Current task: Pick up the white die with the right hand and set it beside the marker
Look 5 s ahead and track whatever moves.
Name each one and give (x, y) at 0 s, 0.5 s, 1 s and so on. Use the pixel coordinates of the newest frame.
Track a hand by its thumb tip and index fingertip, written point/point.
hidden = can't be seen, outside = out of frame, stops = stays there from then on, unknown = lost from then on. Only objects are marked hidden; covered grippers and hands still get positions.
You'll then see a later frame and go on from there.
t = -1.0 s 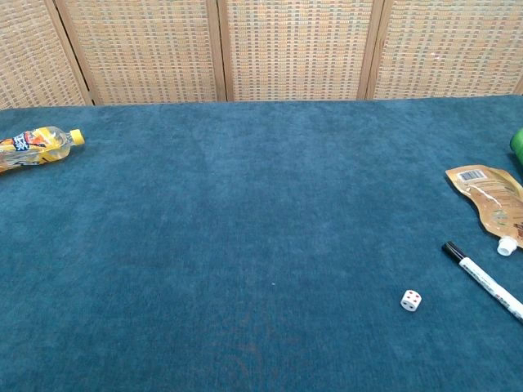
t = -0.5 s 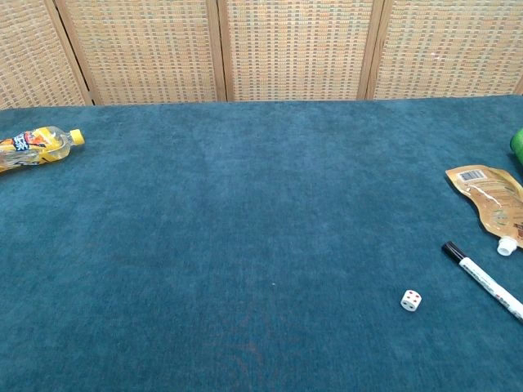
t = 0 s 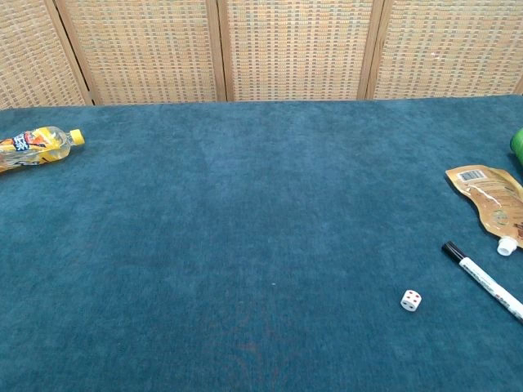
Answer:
right robot hand: outside outside outside (503, 265)/(456, 171) (461, 292)/(427, 224) (435, 310)/(409, 257) (424, 317)/(401, 268) (419, 322)/(398, 276) (414, 323)/(397, 281) (409, 321)/(396, 286) (402, 317)/(393, 288)

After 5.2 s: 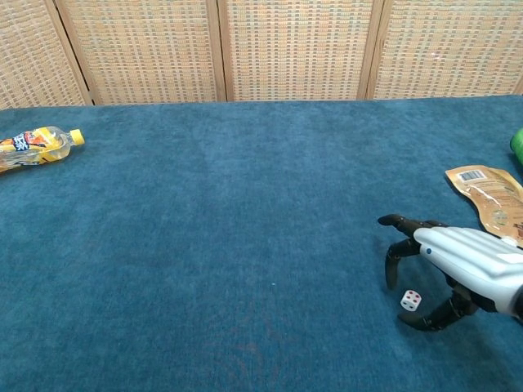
white die: (411, 301) (412, 300) (415, 296) (414, 289) (412, 262) (395, 180) (375, 143) (380, 207) (419, 254) (442, 265) (442, 265)
right robot hand: (400, 315)/(391, 287) (403, 307)/(397, 286) (413, 306)/(408, 287) (416, 297)/(413, 282) (413, 269)/(411, 253) (395, 187)/(394, 171) (376, 147)/(373, 130) (372, 148)/(363, 125) (413, 183)/(398, 151) (442, 207)/(425, 169) outside

